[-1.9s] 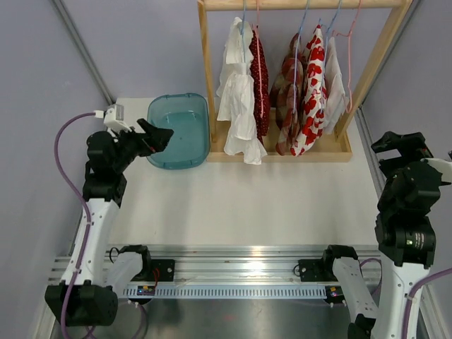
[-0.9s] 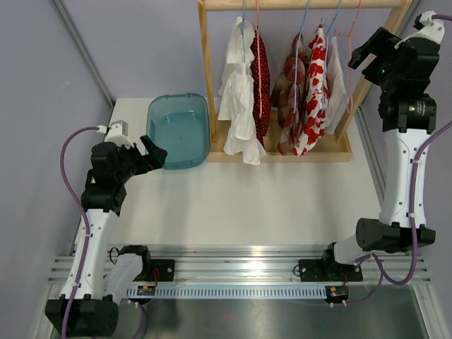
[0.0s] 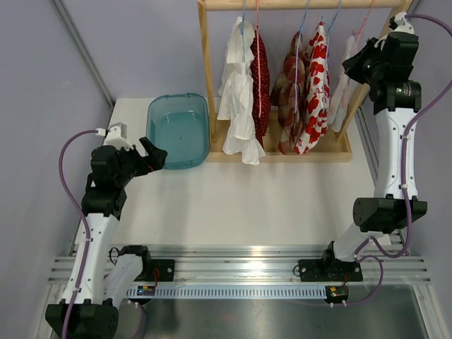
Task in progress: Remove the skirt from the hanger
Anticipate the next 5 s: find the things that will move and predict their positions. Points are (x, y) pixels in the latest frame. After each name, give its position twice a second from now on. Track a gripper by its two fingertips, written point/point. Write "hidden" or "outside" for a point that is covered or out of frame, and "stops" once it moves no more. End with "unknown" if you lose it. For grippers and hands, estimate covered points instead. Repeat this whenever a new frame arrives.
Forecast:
plain white skirt: (340, 88) (338, 83) (332, 118) (328, 134) (327, 137) (324, 154) (298, 208) (268, 236) (268, 235) (248, 210) (187, 141)
red polka-dot skirt: (259, 86) (259, 86) (259, 86) (256, 86) (256, 87) (257, 88) (253, 88) (256, 89) (254, 88) (255, 90) (254, 100)
white ruffled skirt: (239, 94) (238, 94) (239, 94) (235, 93) (234, 93) (233, 93) (231, 93) (233, 94) (231, 93) (231, 93) (229, 98)
pink wire hanger: (355, 55) (362, 60) (364, 102) (361, 119) (358, 120) (365, 117) (388, 85) (370, 63) (354, 38) (351, 41) (352, 49)
robot's left gripper: (144, 157)/(166, 152) (190, 102)/(216, 111) (295, 159)/(308, 186) (310, 165)/(323, 193) (323, 179)/(328, 189) (305, 200)/(305, 200) (254, 255)/(254, 255) (247, 255)/(247, 255) (246, 253)/(246, 253) (248, 238)/(248, 239) (201, 114)/(201, 114)
robot's right gripper: (346, 64)/(346, 64) (361, 65)/(361, 65) (360, 125)/(360, 125) (347, 144)/(347, 144) (346, 143)/(346, 143) (352, 141)/(352, 141) (380, 108)/(380, 108) (361, 77)/(361, 77) (348, 50)/(348, 50) (342, 68)/(342, 68) (335, 82)/(357, 96)

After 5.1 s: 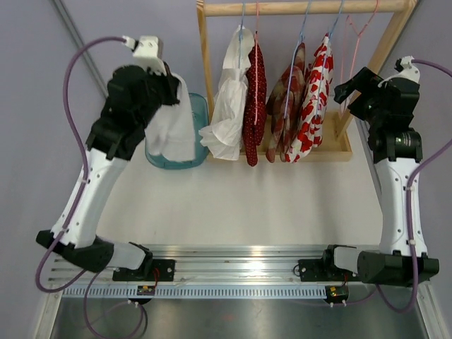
plain white skirt: (171, 121) (175, 98) (188, 129) (186, 132) stops
red floral skirt: (312, 102) (313, 93) (314, 98) (312, 95) (314, 95) (320, 103) (325, 116) (326, 125) (319, 146) (276, 226) (239, 195)
red polka-dot skirt: (254, 103) (255, 93) (254, 99) (255, 95) (255, 96) (255, 100) (255, 100) (255, 99) (256, 94) (255, 99) (254, 95)
blue wire hanger: (324, 62) (325, 55) (327, 59) (326, 58) (331, 59) (343, 65) (352, 74) (356, 82) (351, 81) (346, 65) (331, 65)
robot's left gripper: (179, 80)/(179, 80) (187, 92)/(187, 92) (180, 118)/(182, 118) (159, 149)/(182, 143) (161, 167)/(185, 163) (165, 161)/(190, 159) (251, 129)/(272, 149) (307, 170)/(320, 189) (295, 201)/(295, 201) (248, 252)/(248, 252) (214, 158)/(214, 158)
robot's right gripper: (338, 89)/(361, 103) (344, 107)/(368, 121) (344, 114)/(369, 127) (335, 66)/(357, 73) (318, 68)/(326, 73) (327, 59)/(327, 59) (341, 79)/(341, 79) (337, 98)/(337, 98) (334, 94)/(334, 94) (334, 78)/(334, 78) (319, 78)/(319, 78)

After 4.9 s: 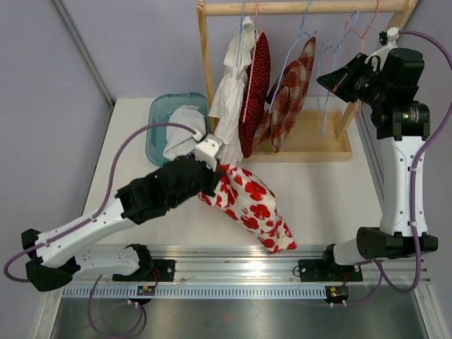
red floral skirt: (249, 206) (170, 124) (181, 126) (184, 129) (187, 129) (188, 129) (188, 129) (187, 129) (187, 129) stops
red plaid skirt: (287, 99) (288, 98) (289, 96) (287, 94) (287, 97) (285, 101) (284, 101) (286, 108) (288, 116) (288, 122) (289, 129)
pink wire hanger: (359, 51) (354, 52) (348, 54) (353, 53) (363, 54) (358, 51) (362, 50) (361, 51) (360, 51) (363, 51) (358, 51)
blue wire hanger: (331, 67) (326, 50) (323, 52) (331, 50) (343, 55) (340, 55) (341, 54) (339, 54) stops
blue wire hanger: (295, 57) (296, 56) (297, 55) (296, 54) (296, 57) (295, 57) (295, 58) (301, 64) (307, 71) (311, 78) (310, 78)
robot's left gripper: (224, 173)/(224, 173) (178, 70)/(178, 70) (161, 76)/(169, 75) (153, 120)/(177, 117) (139, 153)/(166, 149) (137, 153)/(164, 150) (141, 154)/(167, 150) (144, 152)/(171, 151) (208, 116)/(233, 132) (276, 163)/(294, 184) (282, 172)/(282, 172)
robot's right gripper: (320, 80)/(320, 80) (317, 59)/(317, 59) (313, 63)/(313, 63) (319, 63)/(319, 63) (326, 64)/(349, 77) (289, 50)/(310, 56) (275, 66)/(289, 71) (284, 70)/(284, 70) (294, 80)/(294, 80) (299, 91)/(299, 91) (301, 93)/(301, 93)

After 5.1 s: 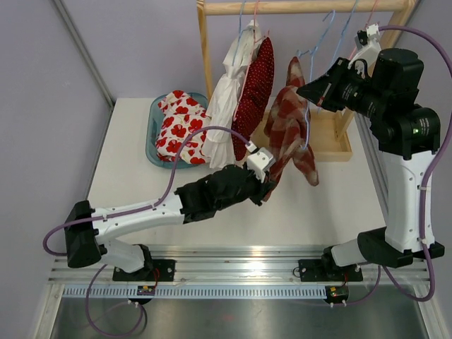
red plaid skirt: (289, 130) (251, 183) (247, 195) (244, 197) (211, 183) (166, 130) (177, 124) (182, 132) stops
red polka-dot skirt: (254, 97) (254, 93) (253, 97) (254, 95) (253, 92) (254, 96) (254, 92) (254, 94) (254, 93) (255, 93) (264, 87)
blue wire hanger: (310, 78) (302, 66) (302, 55) (333, 48) (326, 49) (331, 49) (332, 49) (335, 49) stops
pink wire hanger: (251, 59) (252, 58) (252, 58) (252, 57) (252, 54) (252, 56) (252, 55) (252, 56) (252, 55) (254, 56) (263, 55)
robot's left gripper: (275, 185)/(276, 185) (245, 249)/(246, 249) (251, 251)/(252, 251) (236, 236)/(236, 236) (183, 142)/(183, 142) (155, 32)/(156, 32) (167, 90)/(191, 89) (154, 134)/(180, 131) (156, 163)/(182, 164) (156, 163)/(182, 164) (160, 159)/(186, 161)
robot's right gripper: (300, 90)/(300, 90) (298, 73)/(298, 73) (298, 59)/(298, 59) (322, 59)/(322, 59) (309, 64)/(331, 77) (312, 89)/(335, 100) (298, 102)/(317, 107) (266, 67)/(284, 69) (240, 70)/(255, 74) (238, 76)/(245, 78) (254, 79)/(254, 79)

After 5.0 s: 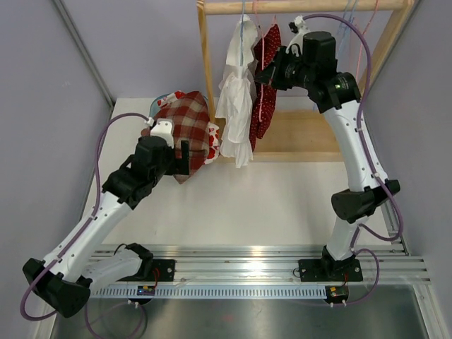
red polka-dot skirt: (265, 87) (289, 95) (291, 103) (295, 111) (284, 159) (244, 191) (184, 147) (167, 98) (178, 117) (170, 118) (171, 118)
white ruffled skirt: (236, 94) (243, 104) (239, 93) (241, 99) (240, 93) (239, 94) (239, 97) (238, 94) (237, 102) (235, 96) (236, 102)
pink wire hanger: (264, 55) (294, 69) (306, 76) (307, 75) (307, 64) (303, 58) (297, 53) (294, 57) (288, 57) (298, 58) (298, 58)
robot's left gripper: (161, 157)/(188, 159) (228, 129)/(251, 144) (277, 160)/(291, 174) (283, 180)/(283, 181) (267, 234)/(267, 234) (236, 154)/(237, 155) (158, 67)/(158, 67) (154, 48)/(157, 48) (147, 122)/(173, 118) (144, 172)/(171, 170) (144, 176)/(171, 174)
robot's right gripper: (257, 78)/(257, 78) (287, 91)/(287, 91) (295, 99)/(295, 99) (297, 95)/(297, 95) (298, 83)/(298, 83) (285, 75)/(285, 75) (291, 65)/(291, 65) (289, 81)/(289, 81) (287, 82)/(308, 95) (265, 37)/(286, 43) (233, 51)/(253, 58)

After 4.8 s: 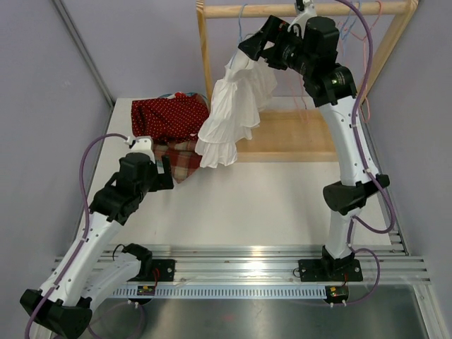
white ruffled skirt: (235, 101) (238, 104) (236, 94) (246, 103) (253, 105) (257, 105) (264, 106) (247, 141) (236, 150) (234, 135) (260, 116)
blue wire hanger: (343, 55) (341, 55) (341, 55) (342, 55) (343, 55) (343, 55) (343, 54) (346, 54) (353, 54) (351, 52) (342, 47)
pink wire hanger: (299, 58) (295, 58) (284, 56) (289, 56) (290, 57) (297, 57) (302, 58) (295, 58) (291, 58) (287, 54) (289, 48)
blue wire hanger: (242, 60) (242, 61) (237, 59) (254, 64) (264, 73) (273, 73) (277, 74) (265, 88) (254, 99) (258, 88) (281, 76)
robot's left gripper: (143, 176)/(170, 175) (147, 175)/(173, 174) (149, 174)/(175, 174) (188, 140)/(213, 147) (255, 150)/(274, 170) (254, 145)/(271, 155) (264, 150)/(264, 151) (255, 211)/(255, 211) (252, 223)/(253, 224) (256, 211)/(256, 211) (231, 215)/(258, 244)
robot's right gripper: (240, 46)/(260, 53) (223, 50)/(240, 55) (232, 55)/(232, 55) (249, 59)/(249, 59) (257, 68)/(257, 68) (265, 69)/(265, 69) (268, 70)/(268, 70) (261, 84)/(261, 84) (256, 86)/(256, 86) (257, 66)/(257, 66) (280, 63)/(280, 63)

